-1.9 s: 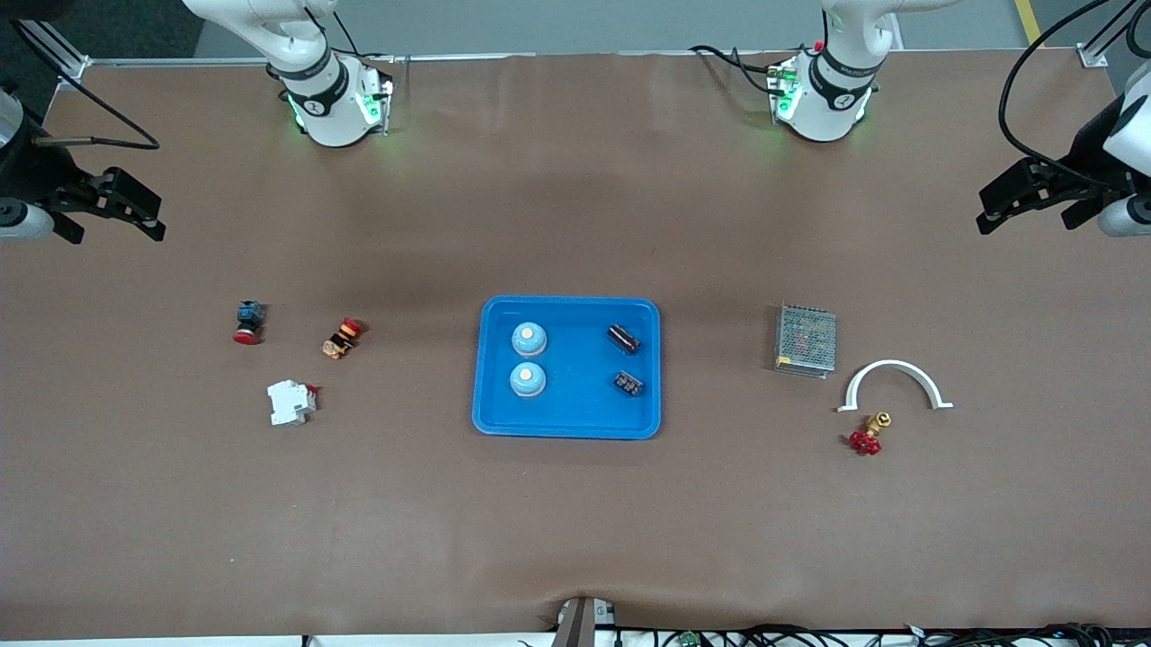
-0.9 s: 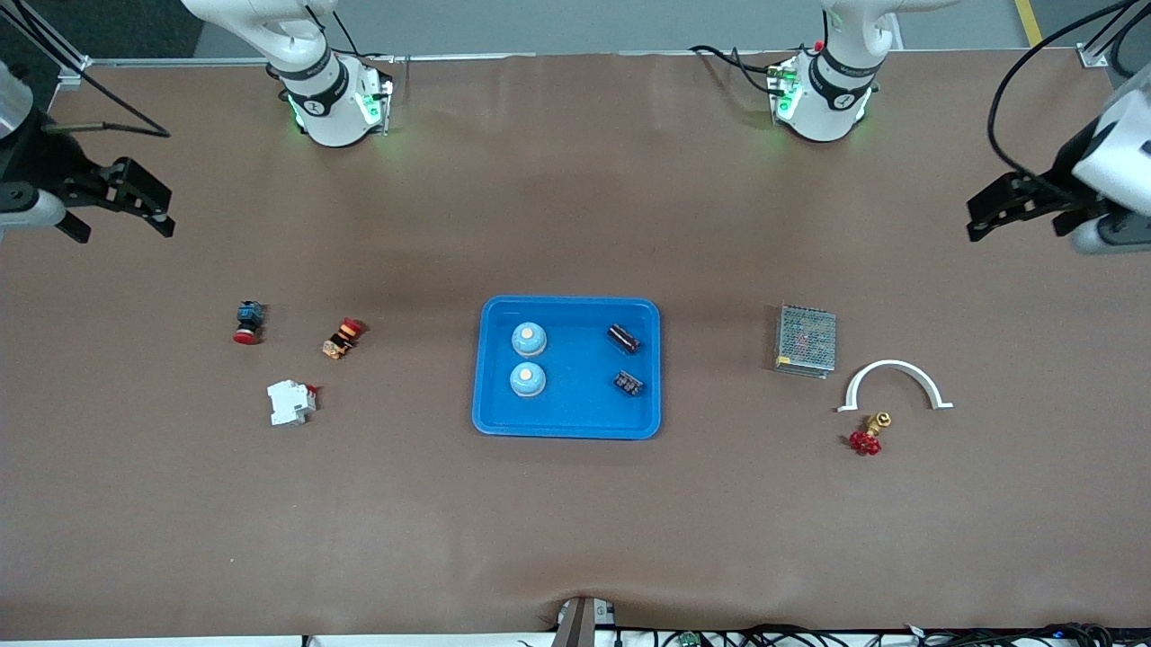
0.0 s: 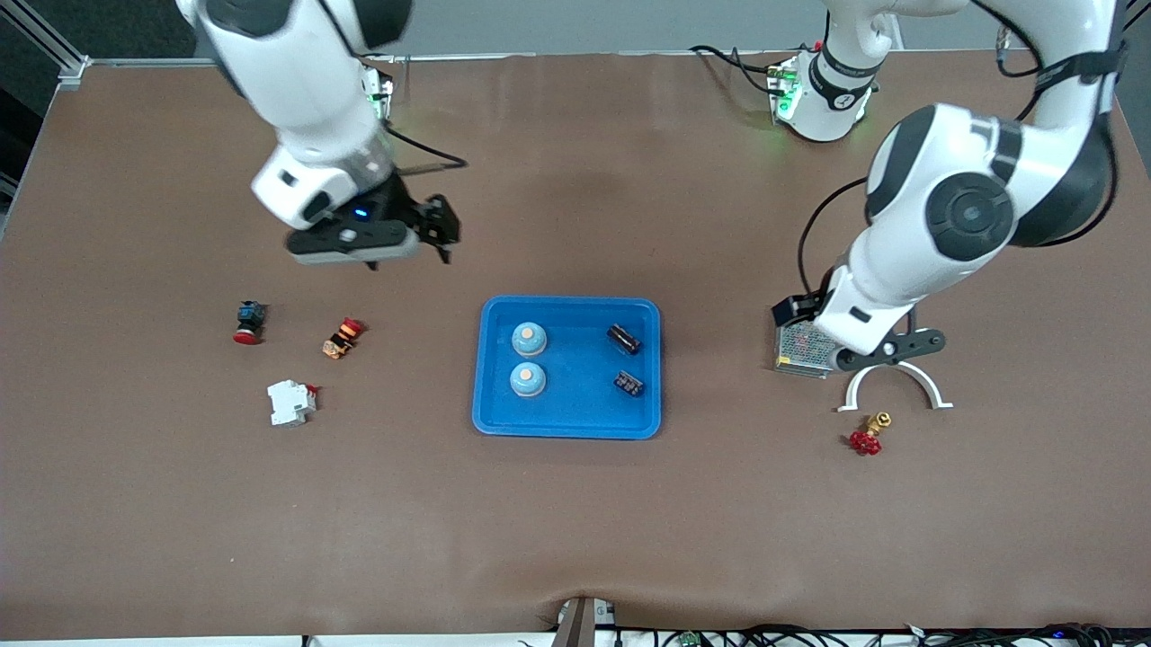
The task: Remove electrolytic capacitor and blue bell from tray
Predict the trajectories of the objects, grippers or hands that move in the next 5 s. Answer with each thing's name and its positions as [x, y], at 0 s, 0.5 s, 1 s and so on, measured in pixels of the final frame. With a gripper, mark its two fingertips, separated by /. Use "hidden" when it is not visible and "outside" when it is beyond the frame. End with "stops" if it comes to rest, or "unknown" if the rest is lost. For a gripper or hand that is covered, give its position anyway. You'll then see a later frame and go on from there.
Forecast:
robot's left gripper: [791, 319]/[850, 306] [717, 346]/[759, 324] [650, 359]/[678, 336] [619, 358]/[640, 336] [609, 352]/[628, 330] [608, 348]/[622, 331] [614, 349]/[624, 338] [686, 350]/[697, 337] [764, 347]/[777, 335] [785, 311]/[798, 301] [784, 287]/[796, 278]
robot's right gripper: [372, 263]/[439, 257] [436, 295]/[497, 288] [465, 319]/[520, 312] [488, 333]/[539, 329] [495, 340]/[543, 336] [505, 334]/[552, 329] [506, 336]/[552, 331] [507, 338]/[552, 333] stops

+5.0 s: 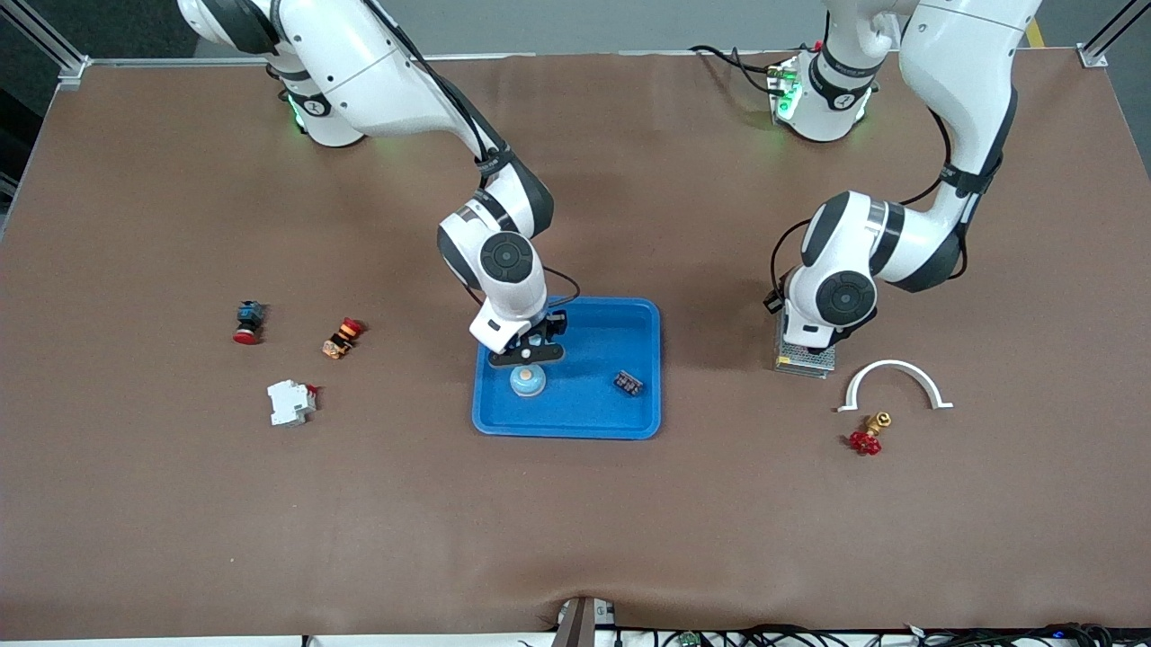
blue bell: hidden [502, 343] [423, 349] [301, 369] [232, 388] [204, 417] [223, 428] [232, 424] stops
robot's left gripper: [784, 288]/[796, 278] [788, 272]/[800, 263] [780, 277]/[792, 269] [781, 277]/[794, 269] [773, 291]/[810, 266] [768, 309]/[807, 281] [738, 355]/[774, 323] [683, 387]/[712, 349] [641, 394]/[670, 357] [617, 388]/[642, 356] [622, 379]/[635, 363]
robot's right gripper: [515, 341]/[547, 337] [485, 341]/[518, 334] [403, 351]/[438, 336] [286, 379]/[319, 355] [213, 403]/[242, 373] [187, 433]/[210, 400] [208, 444]/[226, 412] [219, 439]/[235, 408] [223, 439]/[239, 409] [214, 446]/[237, 402] [209, 446]/[235, 401]

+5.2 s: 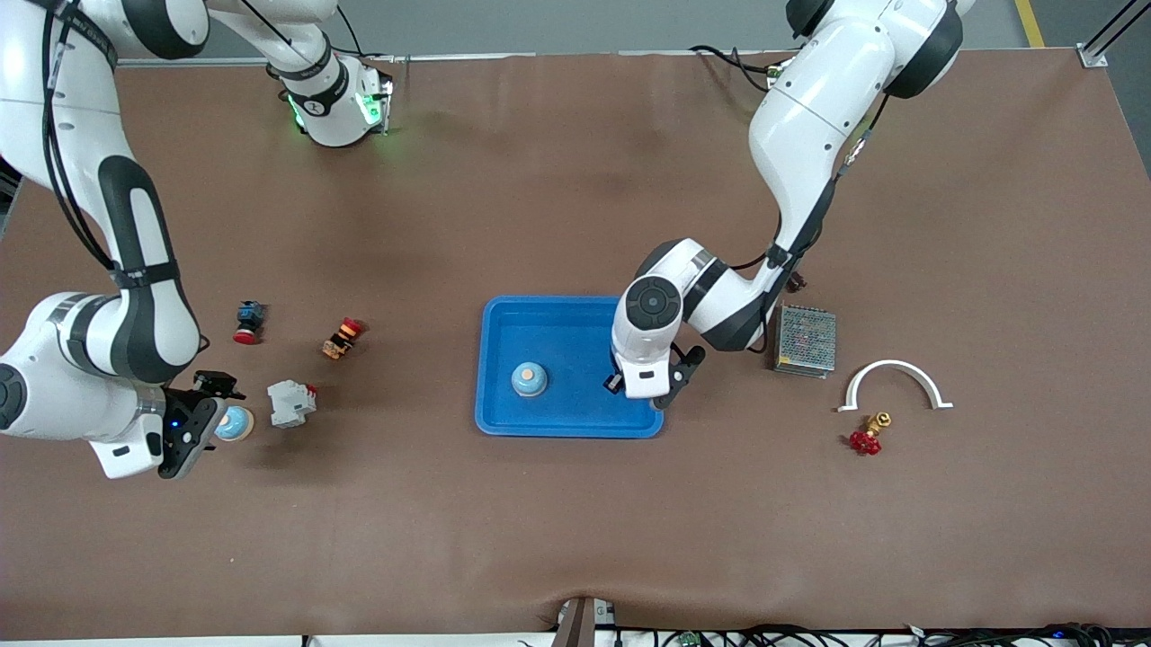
robot's left gripper: [623, 380]/[633, 367] [636, 391]/[646, 377] [694, 380]/[707, 366] [771, 367]/[788, 356] [839, 355]/[858, 346] [897, 331]/[918, 323] [894, 320]/[916, 313] [887, 313]/[909, 307] [884, 312]/[907, 305] [875, 310]/[898, 304] [899, 325]/[921, 318]
robot's right gripper: [212, 444]/[240, 398] [253, 416]/[294, 376] [319, 387]/[370, 364] [387, 369]/[440, 360] [451, 366]/[503, 363] [491, 373]/[541, 373] [493, 379]/[542, 379] [498, 385]/[546, 384] stops

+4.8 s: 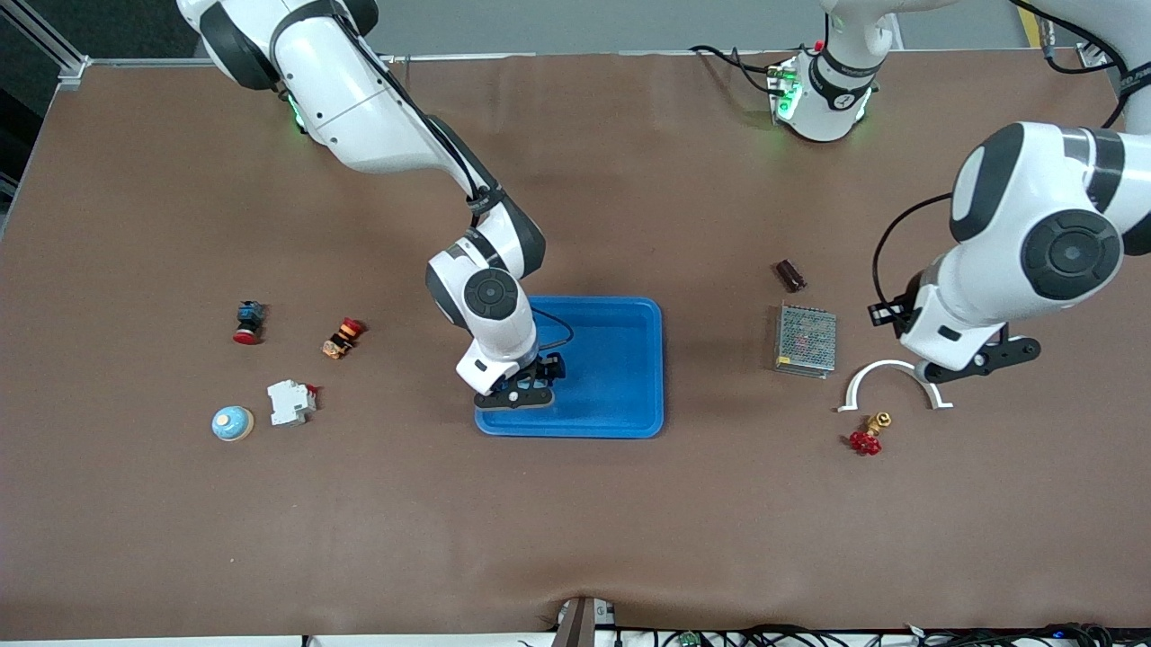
blue bell: hidden hidden hidden hidden hidden hidden hidden hidden [267, 326] [281, 330] [293, 332]
robot's left gripper: [886, 315]/[908, 308] [908, 356]/[928, 349] [922, 394]/[940, 387] [914, 412]/[931, 406] [911, 417]/[928, 411] [902, 424]/[929, 414] [907, 436]/[954, 419] [948, 430]/[1003, 411] [963, 411]/[1019, 388] [978, 368]/[1042, 347] [1009, 289]/[1085, 276]
robot's right gripper: [502, 385]/[548, 381] [506, 385]/[546, 382] [511, 386]/[542, 384] [495, 377]/[529, 372] [400, 362]/[439, 350] [272, 374]/[308, 351] [234, 370]/[265, 345] [238, 342]/[266, 317] [252, 337]/[278, 314] [268, 341]/[294, 319] [280, 345]/[304, 324]

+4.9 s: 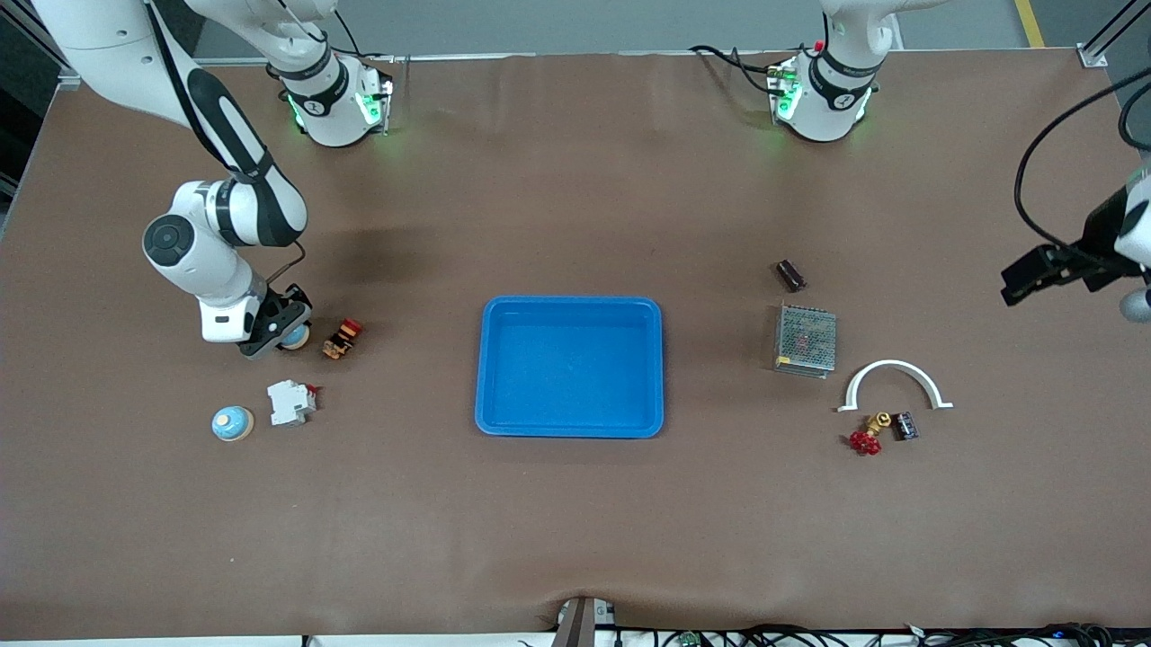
robot's left gripper: [1009, 301]/[1084, 288] [1009, 253]/[1085, 242] [1015, 248]/[1093, 237] [1023, 250]/[1101, 239] [1018, 246]/[1096, 235] [1016, 246]/[1094, 235] stops
robot's right gripper: [279, 345]/[304, 324] [280, 345]/[305, 324] [271, 351]/[308, 320] [270, 360]/[311, 333] [275, 369]/[322, 348] [233, 355]/[288, 334] [146, 329]/[211, 312] [32, 319]/[111, 307] [45, 288]/[123, 284] [53, 261]/[130, 262] [73, 261]/[145, 260]

